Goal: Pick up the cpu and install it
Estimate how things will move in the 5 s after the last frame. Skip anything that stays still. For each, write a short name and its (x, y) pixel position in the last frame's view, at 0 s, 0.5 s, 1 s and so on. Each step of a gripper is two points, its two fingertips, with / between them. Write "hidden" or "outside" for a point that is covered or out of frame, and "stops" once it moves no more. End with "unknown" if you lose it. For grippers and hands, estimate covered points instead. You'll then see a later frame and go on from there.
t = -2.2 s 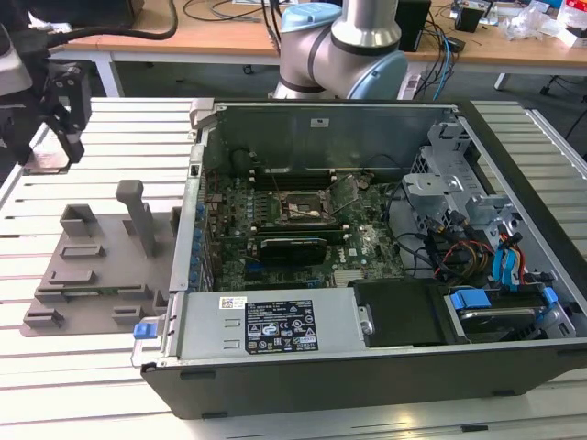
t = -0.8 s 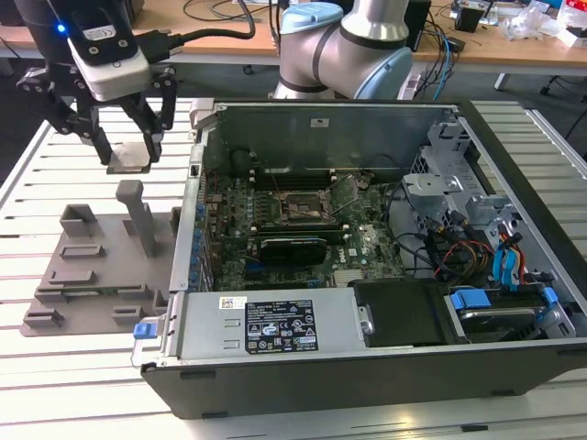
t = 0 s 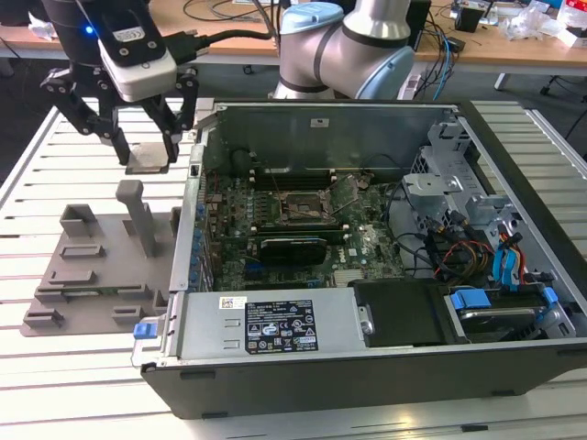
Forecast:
silver square CPU: (148, 158) (162, 158) (176, 159) (190, 159) (204, 159) (217, 160) (230, 161) (243, 162) (255, 163) (267, 165) (278, 166)
gripper: (175, 162)/(135, 164) (187, 162)/(147, 164) (202, 162)/(162, 164) (212, 163)/(173, 165) (225, 163)/(186, 165) (241, 163)/(202, 165) (253, 164)/(215, 166) (264, 164)/(226, 166) (274, 165)/(237, 167) (286, 166)/(249, 168) (294, 166)/(257, 168)

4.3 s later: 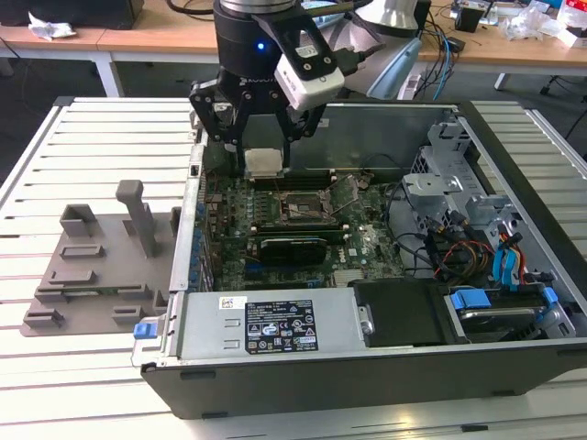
silver square CPU: (263, 164) (274, 165) (285, 166) (294, 167) (305, 169) (308, 161) (308, 153) (309, 155) (309, 156) (309, 158) (309, 161)
gripper: (282, 166)/(245, 168) (291, 166)/(254, 168) (301, 168)/(264, 170) (314, 169)/(278, 171) (323, 171)/(288, 173) (325, 166)/(291, 168) (324, 154)/(291, 155) (324, 153)/(292, 154) (324, 157)/(293, 158) (324, 159)/(293, 161) (324, 162)/(293, 164)

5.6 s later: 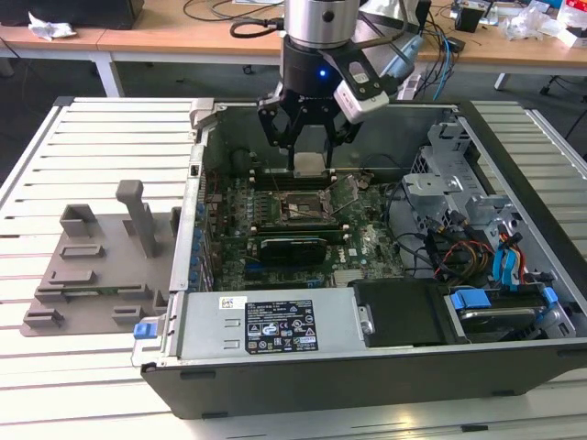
gripper: (324, 167)/(293, 169) (324, 170)/(293, 171) (323, 172)/(293, 173) (323, 174)/(293, 176) (323, 175)/(293, 177) (323, 175)/(293, 177) (323, 175)/(293, 177) (323, 177)/(293, 176) stops

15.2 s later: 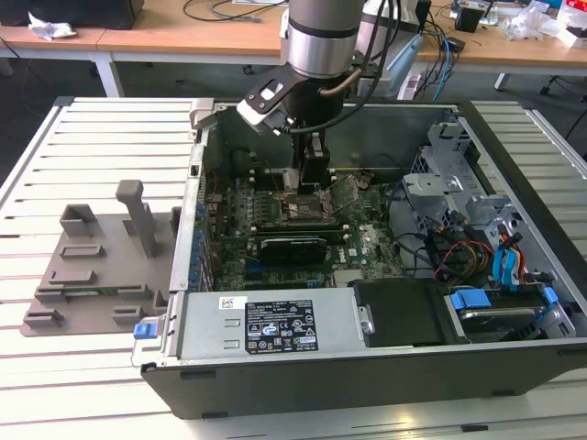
gripper: (304, 193)/(300, 172) (304, 194)/(300, 174) (304, 197)/(299, 176) (304, 198)/(299, 178) stops

